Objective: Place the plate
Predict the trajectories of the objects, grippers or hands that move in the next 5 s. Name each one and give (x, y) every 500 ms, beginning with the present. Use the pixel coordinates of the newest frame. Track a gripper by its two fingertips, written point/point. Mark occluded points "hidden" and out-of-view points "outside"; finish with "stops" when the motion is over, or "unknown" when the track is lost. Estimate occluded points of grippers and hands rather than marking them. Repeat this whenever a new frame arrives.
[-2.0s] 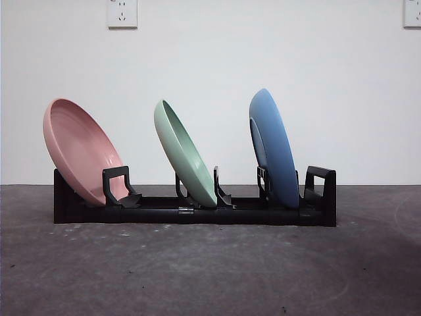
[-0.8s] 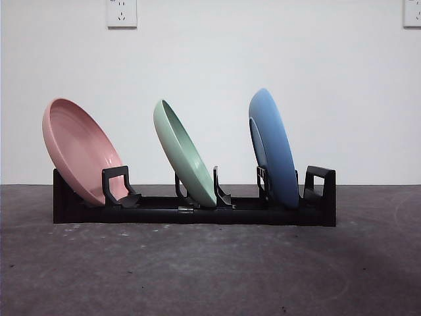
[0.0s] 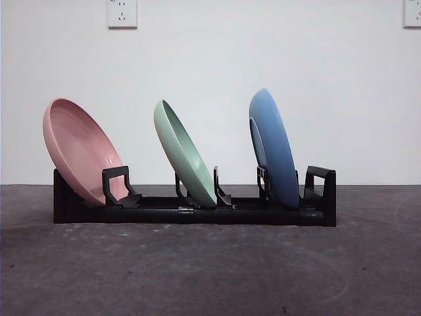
blue plate: (274, 148) (274, 148) (274, 148) (274, 148) (272, 145) (273, 100) (261, 48) (214, 92) (183, 209) (182, 251) (181, 259)
right gripper: outside outside (271, 43)/(299, 65) (255, 78)/(270, 87) (248, 89)/(254, 93) (244, 44)/(249, 45) outside outside (122, 196)/(134, 190) (111, 238)/(131, 234) (36, 38)/(111, 91)

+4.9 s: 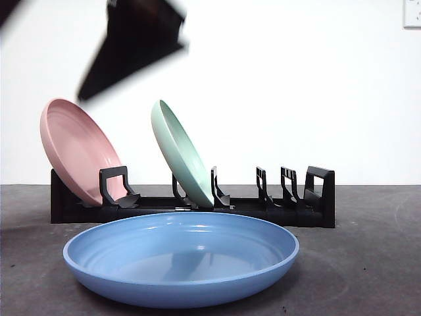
pink plate: (83, 152) (83, 152) (83, 152) (83, 152) (83, 152) (82, 152) (76, 142) (64, 101) (75, 56) (84, 20) (77, 41)
left gripper: outside outside (0, 67)/(38, 57) (27, 84)/(70, 86) (46, 96)/(78, 107) (52, 102)/(67, 108) (49, 93)/(54, 96) (39, 51)/(43, 55) (36, 22)/(40, 26) outside outside
right gripper: (0, 43)/(81, 100) (295, 7)/(326, 26) (340, 1)/(366, 11) (349, 0)/(376, 11) stops

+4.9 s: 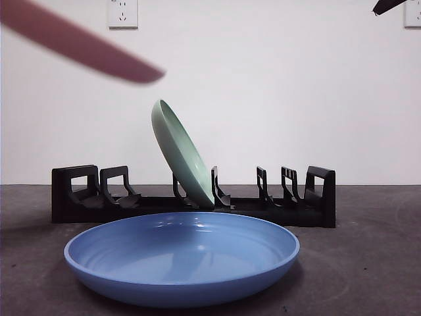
pink plate: (70, 38) (105, 55) (138, 140) (162, 214) (171, 234) (173, 242) (173, 247) stops
green plate: (182, 154) (182, 154) (182, 154) (182, 154) (182, 154) (182, 154) (182, 154) (182, 154) (182, 154) (181, 152) (170, 107)
left gripper: outside (9, 22)/(15, 17) (46, 122)/(52, 117) (70, 196)/(77, 192) (82, 230)/(112, 214) (54, 147)/(109, 119) outside outside outside outside outside
right gripper: (347, 0)/(374, 13) (347, 0)/(374, 13) (348, 0)/(375, 14) (348, 0)/(375, 14) (348, 0)/(375, 14) (344, 0)/(372, 15) (312, 2)/(346, 26) (210, 28)/(246, 60) (144, 68)/(178, 98) (142, 95)/(160, 105) (142, 53)/(150, 53)

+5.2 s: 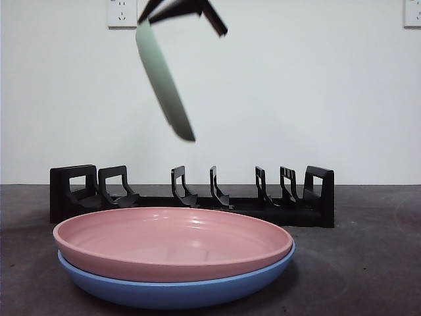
green plate: (164, 81) (152, 28) (163, 60) (225, 130) (176, 212) (167, 230) (173, 232) stops
right gripper: (139, 23)/(146, 24) outside outside (174, 136)/(184, 130) (101, 211)/(113, 202) (21, 247)/(100, 213) outside (354, 0)/(382, 5) outside outside outside

